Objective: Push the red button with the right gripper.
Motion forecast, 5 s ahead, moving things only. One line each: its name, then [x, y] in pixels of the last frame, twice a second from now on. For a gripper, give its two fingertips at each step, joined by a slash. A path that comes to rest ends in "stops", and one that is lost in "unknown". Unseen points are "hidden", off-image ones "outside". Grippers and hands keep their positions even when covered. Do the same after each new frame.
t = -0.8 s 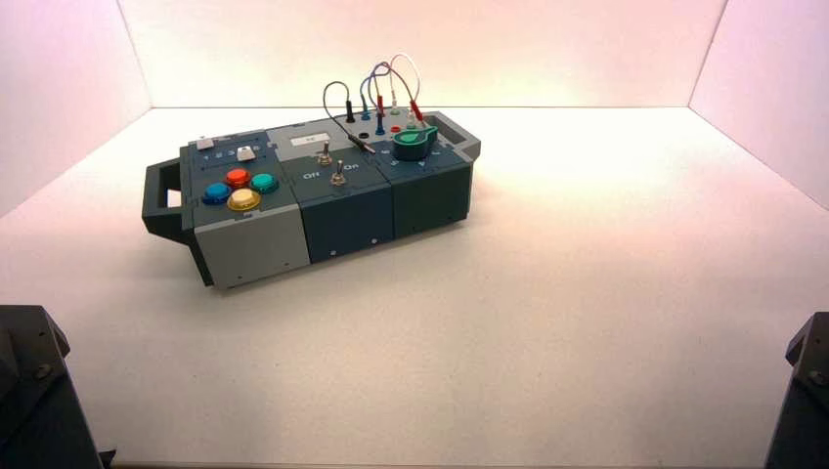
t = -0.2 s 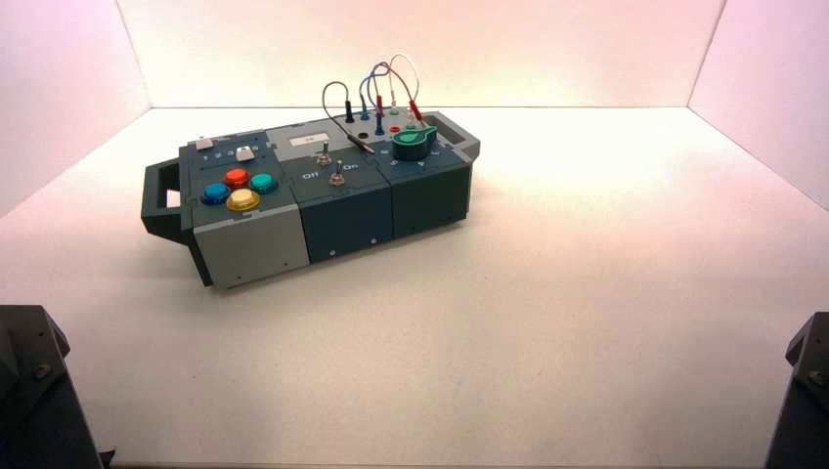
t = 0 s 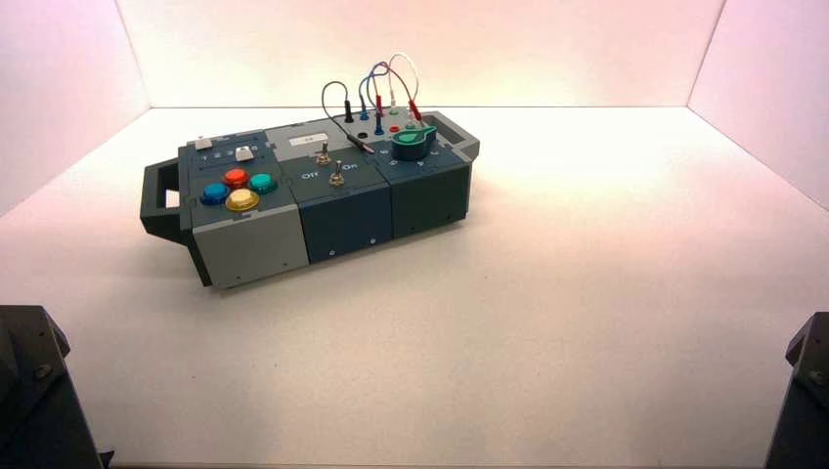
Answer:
black robot gripper: outside outside outside [297, 91]/[301, 91] [260, 124]/[264, 124] [231, 155]/[234, 155] [223, 174]/[226, 174] [226, 171]/[230, 171] [236, 168]/[240, 168] stops

